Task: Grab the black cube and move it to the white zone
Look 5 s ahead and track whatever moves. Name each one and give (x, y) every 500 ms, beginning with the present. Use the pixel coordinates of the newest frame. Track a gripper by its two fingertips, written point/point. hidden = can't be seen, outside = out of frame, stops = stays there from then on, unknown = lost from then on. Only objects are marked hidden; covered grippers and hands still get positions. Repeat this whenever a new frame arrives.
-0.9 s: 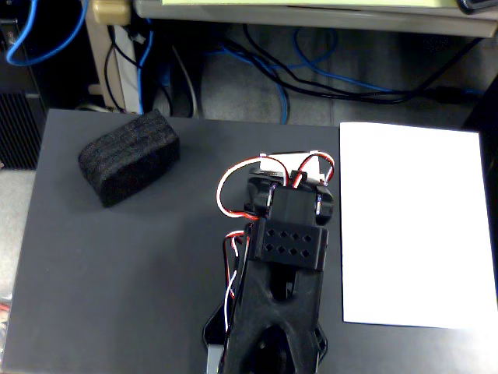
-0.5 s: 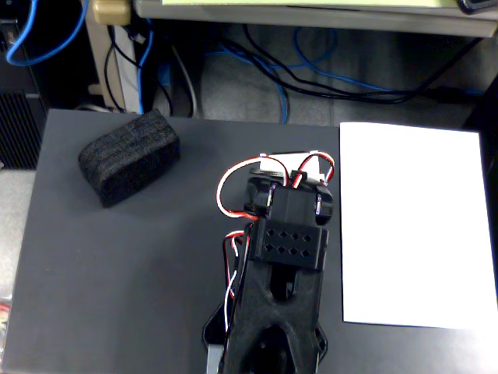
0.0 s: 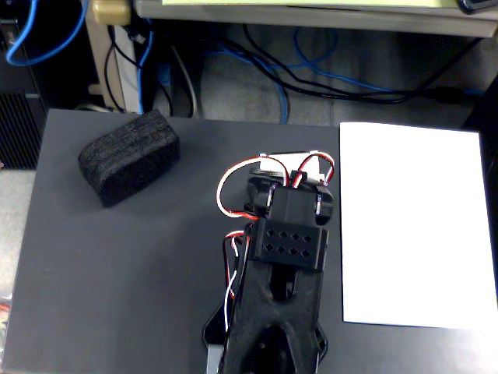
black foam block: (129, 157) (129, 157) (129, 157) (129, 157) (129, 157) (129, 157) (128, 158) (127, 156) (113, 124) (315, 104) (395, 130)
robot gripper: (285, 195)/(286, 189) (302, 75)/(304, 65) (205, 96)/(173, 59) (128, 112)/(66, 52) (155, 128)/(97, 60) (164, 159)/(117, 100) (156, 176)/(114, 122) (147, 177)/(118, 139) (131, 143)/(107, 112) (312, 126)/(318, 87) (383, 149)/(403, 112)

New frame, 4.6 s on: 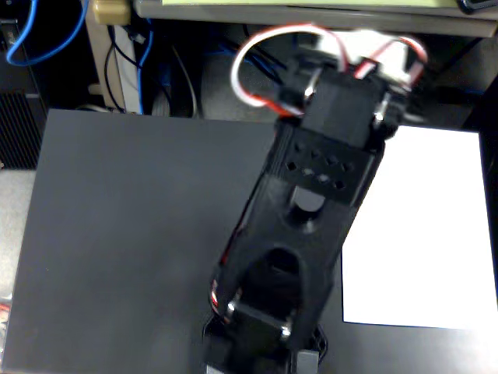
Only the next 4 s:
black foam block: (366, 101) (402, 137) (439, 173) (461, 193) (453, 181) stops
robot gripper: (358, 123)/(371, 83) (389, 156)/(410, 120) (420, 188)/(450, 157) (438, 211)/(482, 174) (449, 199)/(496, 154) (352, 102)/(370, 42) (315, 109)/(324, 62) (301, 148)/(306, 119) (286, 187)/(288, 176)

